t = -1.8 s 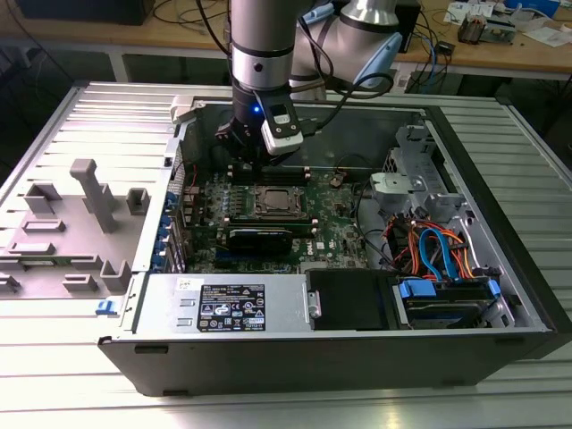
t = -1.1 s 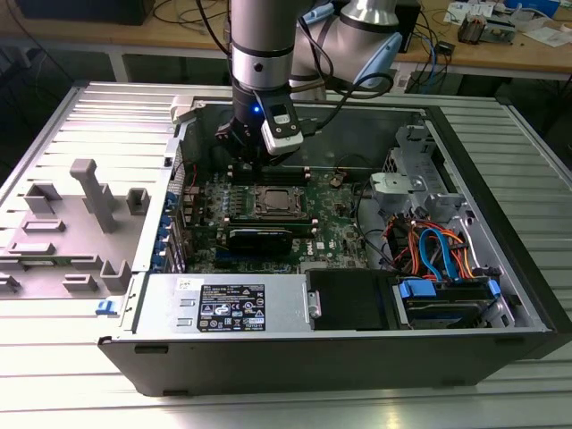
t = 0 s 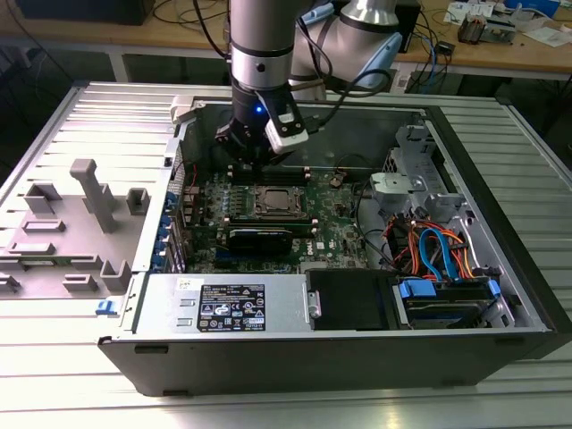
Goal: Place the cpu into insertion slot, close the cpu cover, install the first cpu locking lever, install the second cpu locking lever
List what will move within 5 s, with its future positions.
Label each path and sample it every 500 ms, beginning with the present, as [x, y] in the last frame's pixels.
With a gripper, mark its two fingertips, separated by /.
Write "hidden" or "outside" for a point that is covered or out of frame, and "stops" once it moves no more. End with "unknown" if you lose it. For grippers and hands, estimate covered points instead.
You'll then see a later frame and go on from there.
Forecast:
gripper: [257, 180]/[257, 180] [254, 180]/[254, 180] [251, 180]/[251, 180] [250, 180]/[250, 180] [246, 180]/[246, 180] [245, 179]/[245, 179] [245, 176]/[245, 176] stops

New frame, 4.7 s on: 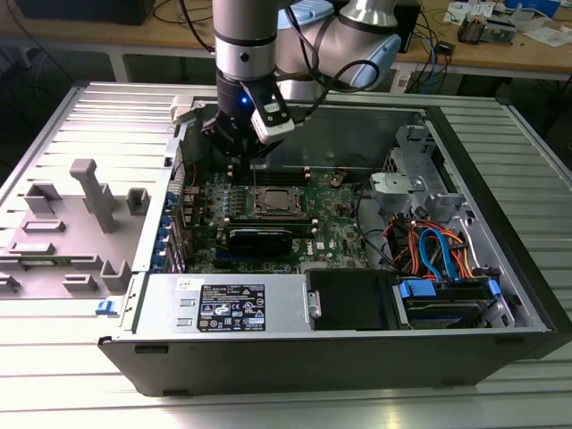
metal CPU locking lever: [255, 176] [255, 176] [255, 176] [256, 176] [262, 177] [268, 177] stops
gripper: [245, 173]/[245, 173] [246, 173]/[245, 173] [246, 169]/[246, 169] [246, 166]/[246, 166] [247, 164]/[247, 164] [255, 164]/[255, 164] [258, 165]/[258, 165] stops

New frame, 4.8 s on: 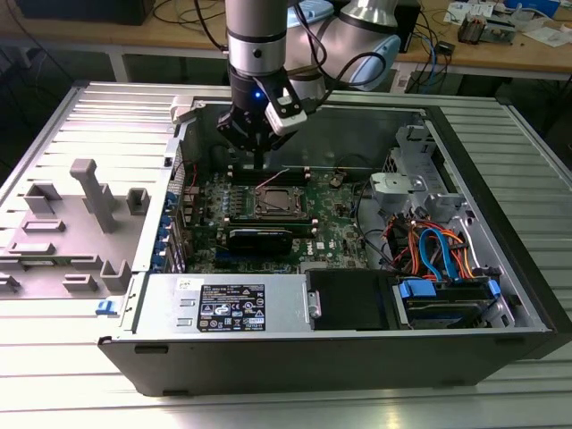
gripper: [260, 167]/[259, 167] [264, 168]/[264, 168] [269, 171]/[268, 171] [272, 172]/[272, 172] stops

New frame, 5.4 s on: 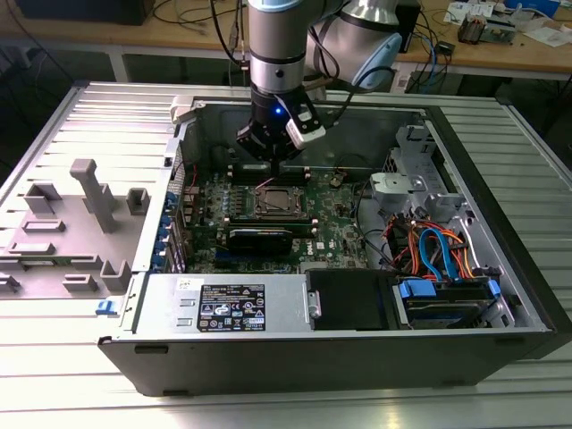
gripper: [274, 175]/[274, 175] [276, 176]/[275, 176] [278, 177]/[278, 177] [279, 177]/[279, 177] [280, 177]/[280, 177] [280, 177]/[280, 177] [287, 180]/[286, 180] stops

